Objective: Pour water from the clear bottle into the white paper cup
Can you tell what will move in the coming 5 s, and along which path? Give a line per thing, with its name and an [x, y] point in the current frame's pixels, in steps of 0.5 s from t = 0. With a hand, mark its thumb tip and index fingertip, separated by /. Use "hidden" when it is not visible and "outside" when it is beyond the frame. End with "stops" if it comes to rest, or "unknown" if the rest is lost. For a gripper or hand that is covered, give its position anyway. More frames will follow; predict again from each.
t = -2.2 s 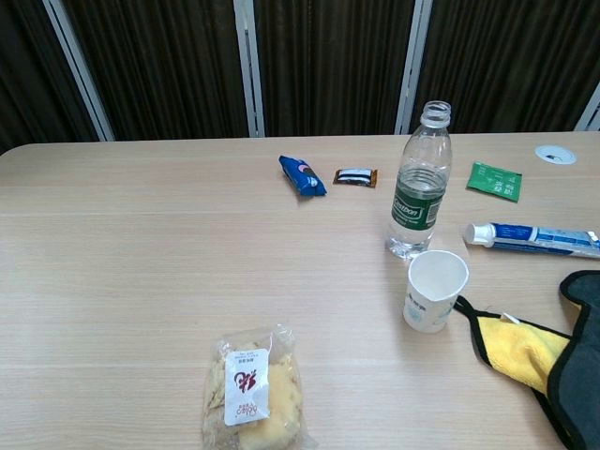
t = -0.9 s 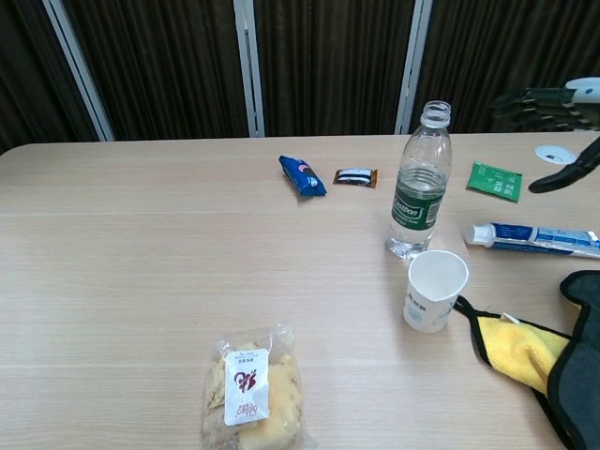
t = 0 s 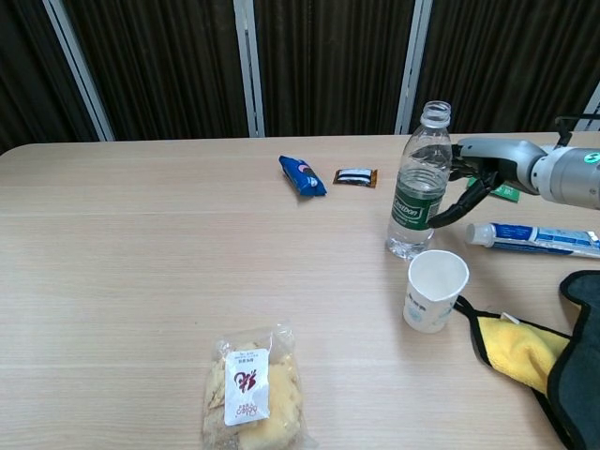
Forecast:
clear water bottle with green label: [419, 187] [420, 185] [421, 183] [453, 156] [543, 156] [595, 186] [580, 201] [560, 212] [548, 214] stops
five-fingered robot hand: [429, 223]/[412, 156] [410, 214]/[401, 161] [397, 206]/[394, 171] [429, 184]/[428, 150] [526, 195]/[509, 152] [593, 223]/[559, 168] [581, 239]/[543, 172] [563, 248]/[523, 181] [559, 247]/[517, 181] [562, 242]/[518, 178] [566, 240]/[519, 176]

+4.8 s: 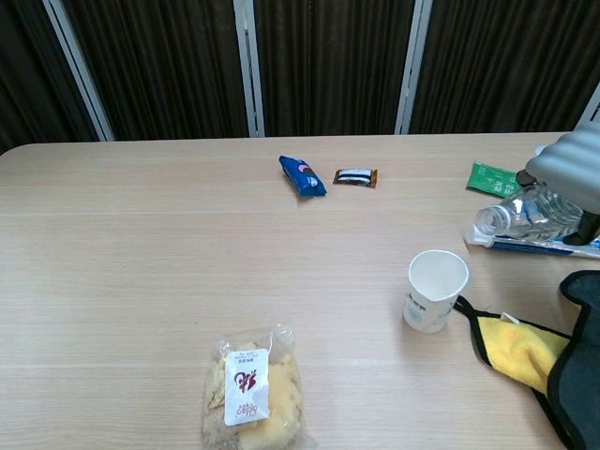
clear water bottle with green label: [547, 212] [548, 213] [548, 214] [547, 213] [537, 199] [517, 166] [468, 167] [432, 183] [431, 189] [446, 193] [459, 197]
five-fingered robot hand: [564, 241]/[518, 177] [568, 239]/[520, 175] [570, 240]/[521, 177] [569, 240]/[520, 177] [547, 231]/[512, 171] [501, 207]/[495, 156] [444, 204]/[448, 153] [409, 213]/[411, 166] [409, 218]/[407, 172] [425, 225]/[414, 179] [443, 233]/[426, 164]

